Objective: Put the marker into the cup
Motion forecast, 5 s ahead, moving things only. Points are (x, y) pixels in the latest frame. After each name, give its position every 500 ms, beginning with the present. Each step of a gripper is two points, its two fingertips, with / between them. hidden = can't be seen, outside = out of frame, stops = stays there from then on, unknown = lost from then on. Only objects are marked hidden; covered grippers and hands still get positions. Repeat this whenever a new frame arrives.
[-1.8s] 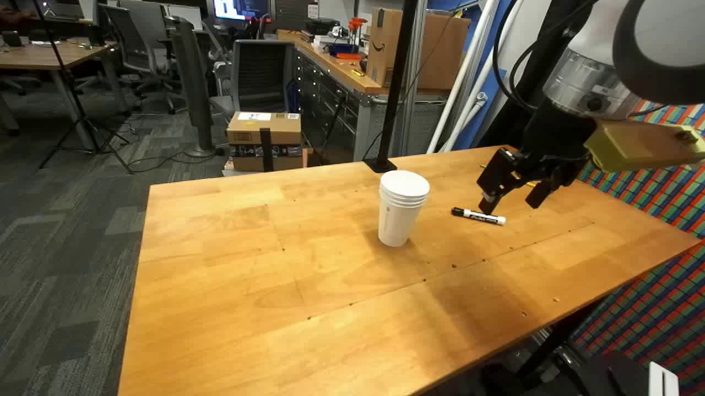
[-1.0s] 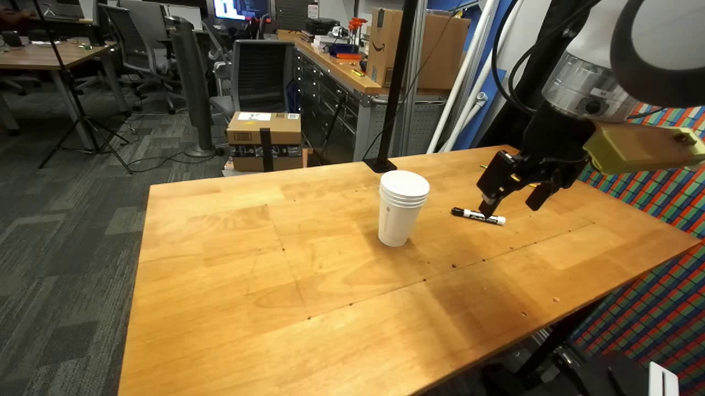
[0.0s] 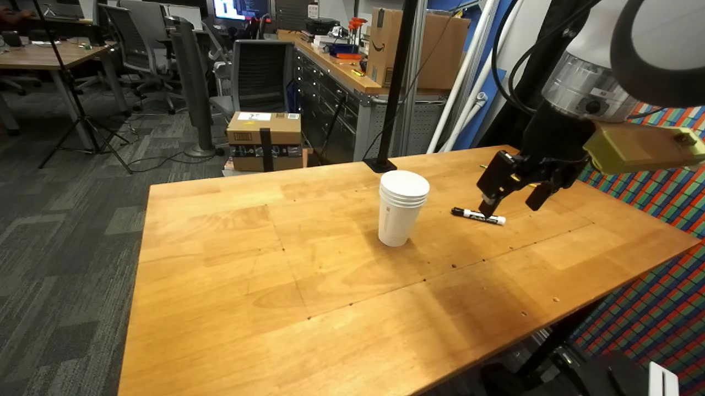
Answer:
gripper: (529, 207)/(486, 213) (528, 206)/(487, 214) (526, 199)/(503, 214) (505, 195)/(497, 218) (481, 187)/(473, 212) (482, 189)/(479, 213) (496, 193)/(498, 218) (501, 196)/(504, 220) (487, 198)/(492, 220) (484, 199)/(491, 219) (476, 207)/(483, 227)

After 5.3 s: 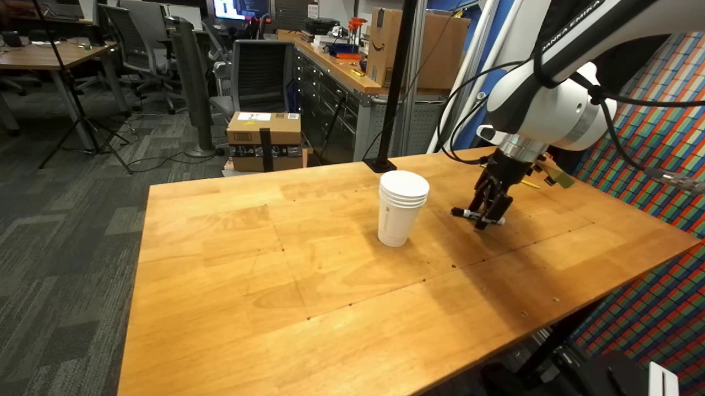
black and white marker: (478, 216) (478, 215) (478, 212) (472, 198) (458, 179) (437, 163) (423, 152) (420, 143) (418, 124) (422, 113) (425, 127)
gripper: (473, 211)/(479, 228) (473, 215)/(475, 219) (474, 215)/(474, 218) (470, 198)/(470, 200) (455, 181)/(454, 183) (435, 163)/(432, 165) (418, 154)/(414, 155) (417, 143)/(413, 144) (415, 123)/(410, 124) (422, 113)/(417, 113) (423, 126)/(418, 127)

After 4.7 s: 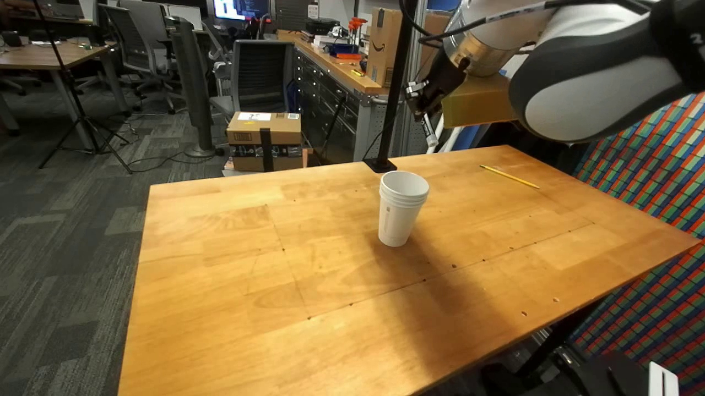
black and white marker: (424, 117) (426, 134) (425, 123) (415, 127) (419, 149) (412, 154) (401, 142) (404, 184) (404, 198) (396, 203) (395, 204)
gripper: (425, 116)/(419, 117) (426, 132)/(421, 133) (424, 113)/(418, 115) (410, 111)/(404, 112) (419, 144)/(413, 145) (411, 146)/(405, 147) (399, 136)/(393, 136) (414, 135)/(389, 137) (423, 138)/(384, 141) stops

